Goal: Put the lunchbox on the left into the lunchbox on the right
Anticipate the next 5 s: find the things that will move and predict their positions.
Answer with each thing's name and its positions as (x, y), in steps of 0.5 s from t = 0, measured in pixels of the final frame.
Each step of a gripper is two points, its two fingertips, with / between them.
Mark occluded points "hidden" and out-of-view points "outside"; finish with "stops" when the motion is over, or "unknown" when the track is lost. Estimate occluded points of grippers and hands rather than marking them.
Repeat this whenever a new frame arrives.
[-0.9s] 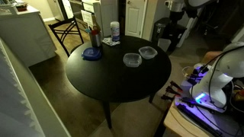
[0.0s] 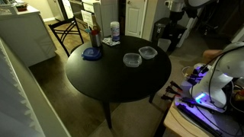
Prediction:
black robot gripper: (170, 37)/(168, 32) (168, 38)/(166, 33) (157, 42)/(156, 38) (149, 45)/(148, 41) (147, 47)/(146, 42) (143, 49)/(142, 44) (136, 52)/(135, 47) (132, 54)/(133, 49) (133, 55)/(134, 51) (134, 55)/(135, 52) (138, 53)/(137, 51)

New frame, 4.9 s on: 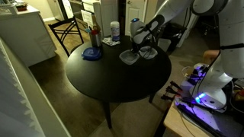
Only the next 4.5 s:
clear plastic lunchbox: (129, 57) (136, 52) (143, 46) (149, 41) (152, 43) (152, 45) (151, 45) (149, 48) (149, 51) (149, 52)
black robot gripper: (136, 54)/(135, 53) (143, 49)/(142, 47) (151, 43)/(150, 41) (158, 37)/(157, 36) (160, 40)/(159, 38) (160, 42)/(159, 40) (159, 42)/(158, 40) (158, 43)/(155, 40) (158, 45)/(152, 40) (158, 45)/(152, 40)

